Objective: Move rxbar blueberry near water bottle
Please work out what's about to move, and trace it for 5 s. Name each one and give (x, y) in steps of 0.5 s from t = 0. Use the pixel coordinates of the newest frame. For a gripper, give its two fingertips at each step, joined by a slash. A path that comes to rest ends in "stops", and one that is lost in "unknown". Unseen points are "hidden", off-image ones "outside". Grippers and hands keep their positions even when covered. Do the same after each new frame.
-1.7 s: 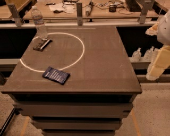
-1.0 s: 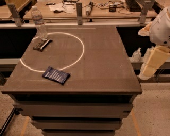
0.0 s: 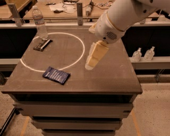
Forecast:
dark blue rxbar blueberry: (56, 75) (56, 75) (56, 75) (56, 75) (56, 75) (56, 75) (55, 77) (54, 78) (54, 78) (56, 75) (63, 61)
robot gripper: (88, 68)/(90, 30) (78, 73)/(83, 39) (69, 78)/(77, 48) (64, 83)/(71, 51) (59, 88)/(66, 54) (54, 86)/(59, 64) (53, 84)/(56, 70) (53, 85)/(55, 72) (53, 84)/(54, 73) (55, 80)/(57, 70) (62, 65)/(64, 55)

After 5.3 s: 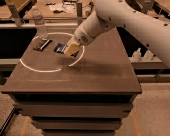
dark blue rxbar blueberry: (67, 50) (65, 39) (60, 30) (60, 30) (59, 29) (58, 26) (57, 25) (56, 32) (56, 39) stops
robot gripper: (66, 54)/(67, 45) (63, 42)/(65, 33) (58, 33)/(61, 25) (57, 33)/(60, 25) (57, 32)/(60, 24) (56, 28)/(59, 21) (54, 28)/(58, 21) (51, 32)/(59, 21) (47, 36)/(60, 21) (51, 37)/(63, 21) (56, 37)/(67, 20)

